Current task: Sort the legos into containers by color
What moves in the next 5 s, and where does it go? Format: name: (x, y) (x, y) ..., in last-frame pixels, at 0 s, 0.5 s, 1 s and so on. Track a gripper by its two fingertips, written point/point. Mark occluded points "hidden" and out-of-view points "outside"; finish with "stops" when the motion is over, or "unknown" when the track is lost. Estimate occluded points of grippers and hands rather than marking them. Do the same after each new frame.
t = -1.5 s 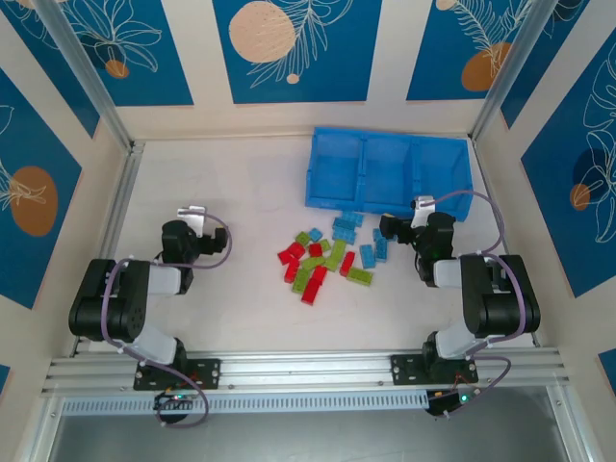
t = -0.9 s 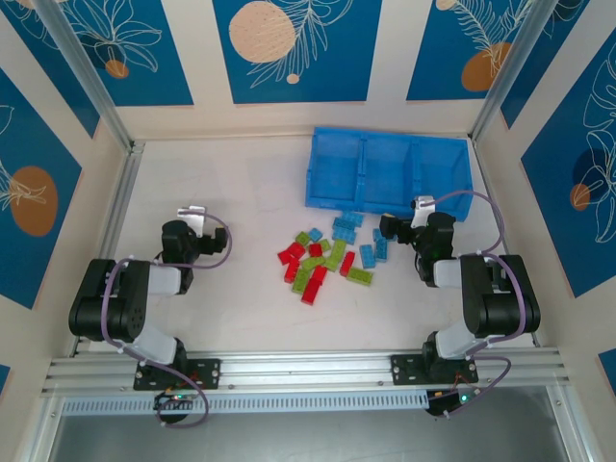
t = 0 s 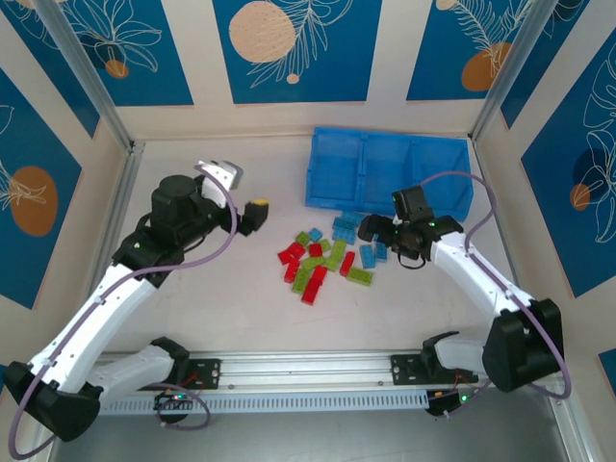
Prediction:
long blue lego brick: (381, 249) (382, 244) (382, 240) (396, 224) (430, 193) hidden (444, 203) (444, 203) (444, 203) (442, 202) (438, 200)
robot's left gripper: (230, 181)/(264, 200) (234, 229)/(261, 256) (235, 234)/(260, 261) (233, 233)/(258, 261) (231, 233)/(257, 261) (232, 233)/(257, 261) (237, 236)/(260, 265) (250, 243)/(267, 278) stops
robot's right gripper: (366, 232)/(398, 244) (376, 245)/(399, 255) (379, 247)/(388, 251) (415, 205)/(423, 210) (447, 174)/(453, 180) (439, 171)/(452, 182) (370, 218)/(395, 224) (370, 225)/(399, 228) (372, 234)/(394, 236) (392, 206)/(409, 211) (437, 162)/(450, 173)

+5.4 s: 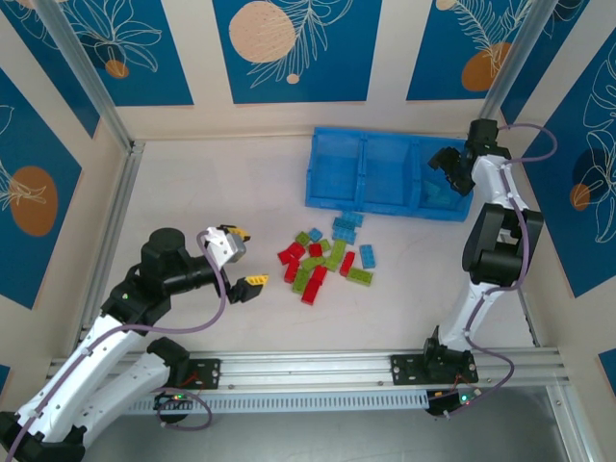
long red lego brick: (292, 270) (292, 270) (292, 270) (292, 270) (292, 270) (292, 266) (325, 168) (335, 183) (339, 189) stops
long red lego brick: (311, 292) (311, 292) (311, 292) (311, 292) (317, 295) (324, 301) stops
robot's left gripper: (250, 238)/(267, 274) (244, 232)/(268, 260) (248, 234)/(272, 232) (277, 267)/(292, 267) (285, 274)/(296, 274) (289, 267)/(295, 267) (324, 176)/(329, 176) (328, 165)/(340, 167) (298, 168)/(311, 171) (256, 216)/(282, 237) (253, 215)/(281, 243)
robot's right gripper: (435, 166)/(454, 184) (420, 163)/(445, 182) (328, 238)/(356, 241) (332, 246)/(363, 250) (335, 248)/(365, 253) (338, 246)/(368, 251) (354, 241)/(384, 248) (359, 243)/(388, 252) (338, 256)/(369, 258) (342, 271)/(376, 276) (341, 272)/(372, 274)

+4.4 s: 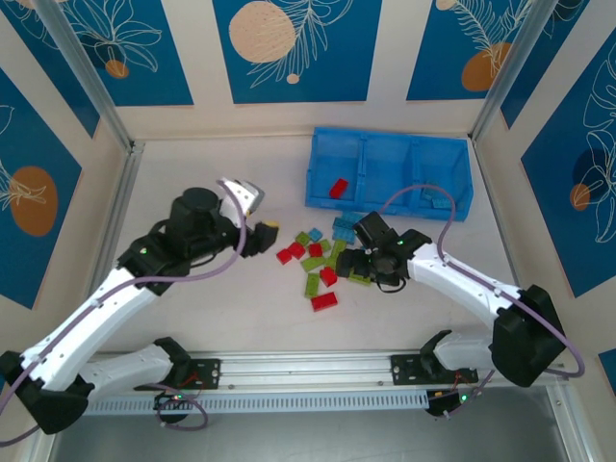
long green lego brick: (360, 276) (358, 283) (357, 289) (355, 295) hidden hidden (379, 170) (387, 179) stops
robot's left gripper: (254, 208)/(276, 224) (254, 216)/(282, 242) (252, 220)/(278, 249) (253, 220)/(278, 249) (257, 223)/(280, 255) (261, 226)/(281, 259) (256, 226)/(277, 259) (257, 223)/(279, 255) (257, 224)/(279, 257) (258, 224)/(280, 257) (266, 230)/(284, 264)
robot's right gripper: (344, 270)/(378, 275) (341, 273)/(373, 275) (343, 274)/(372, 277) (340, 295)/(372, 294) (351, 299)/(373, 298) (365, 241)/(385, 245) (374, 161)/(397, 172) (357, 179)/(386, 187) (359, 259)/(379, 262) (359, 260)/(376, 262) (368, 251)/(378, 252)

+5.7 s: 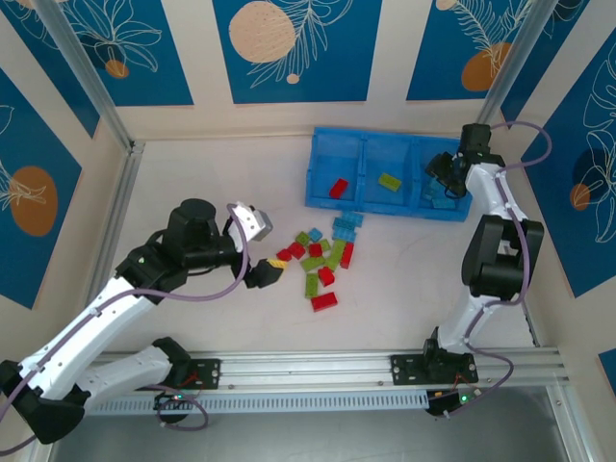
long green lego brick: (390, 182) (390, 182) (390, 182) (390, 182) (390, 182) (390, 182) (390, 182) (391, 192) stops
long green lego brick: (312, 285) (312, 285) (312, 285) (312, 285) hidden hidden hidden hidden (395, 178) stops
robot's left gripper: (267, 228)/(285, 262) (262, 228)/(284, 258) (246, 220)/(274, 247) (237, 214)/(266, 240) (240, 215)/(268, 242) (250, 219)/(274, 250) (246, 218)/(272, 246) (243, 218)/(273, 240) (252, 244)/(281, 240) (268, 260)/(292, 255) (272, 258)/(286, 256)
robot's right gripper: (433, 171)/(448, 182) (401, 181)/(424, 192) (301, 275)/(321, 273) (297, 291)/(320, 289) (303, 286)/(313, 285) (317, 243)/(326, 244) (381, 167)/(389, 171) (372, 162)/(391, 169) (319, 249)/(342, 244) (322, 253)/(347, 249) (321, 254)/(346, 250)

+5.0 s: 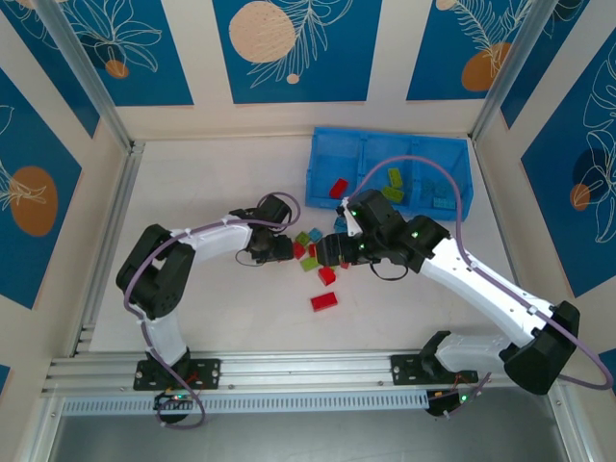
long red lego brick: (346, 255) (346, 255) (346, 255) (346, 255) (346, 255) (346, 255) (346, 255) (349, 254) hidden hidden (321, 168)
robot's left gripper: (272, 258)/(286, 256) (261, 254)/(285, 253) (266, 252)/(275, 252) (303, 203)/(313, 204) (330, 152)/(344, 155) (302, 170)/(318, 174) (256, 222)/(278, 251) (255, 238)/(271, 276) stops
robot's right gripper: (321, 254)/(346, 250) (320, 255)/(345, 251) (321, 255)/(346, 251) (339, 245)/(364, 245) (353, 245)/(379, 249) (352, 250)/(379, 256) (342, 253)/(362, 259) (350, 255)/(356, 257) (340, 225)/(345, 225) (323, 160)/(336, 162) (333, 193)/(354, 195)

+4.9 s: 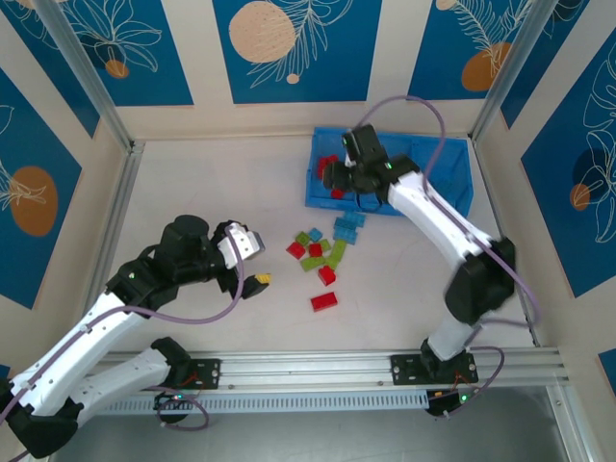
long blue lego brick: (345, 236) (345, 236) hidden hidden hidden (429, 171) stops
robot's left gripper: (251, 237)/(268, 274) (252, 237)/(270, 274) (252, 237)/(270, 274) (252, 237)/(269, 274) (252, 237)/(270, 274) (252, 237)/(270, 274) (251, 229)/(277, 256) (281, 239)/(304, 238) (302, 243)/(324, 243) (306, 250)/(324, 252) (311, 250)/(321, 251)
robot's right gripper: (330, 178)/(348, 179) (327, 231)/(359, 236) (335, 237)/(363, 242) (346, 241)/(365, 246) (415, 179)/(430, 193) (432, 151)/(450, 174) (385, 190)/(409, 207) (337, 252)/(367, 255) (355, 256)/(385, 262) (359, 258)/(389, 265) (359, 258)/(389, 265)

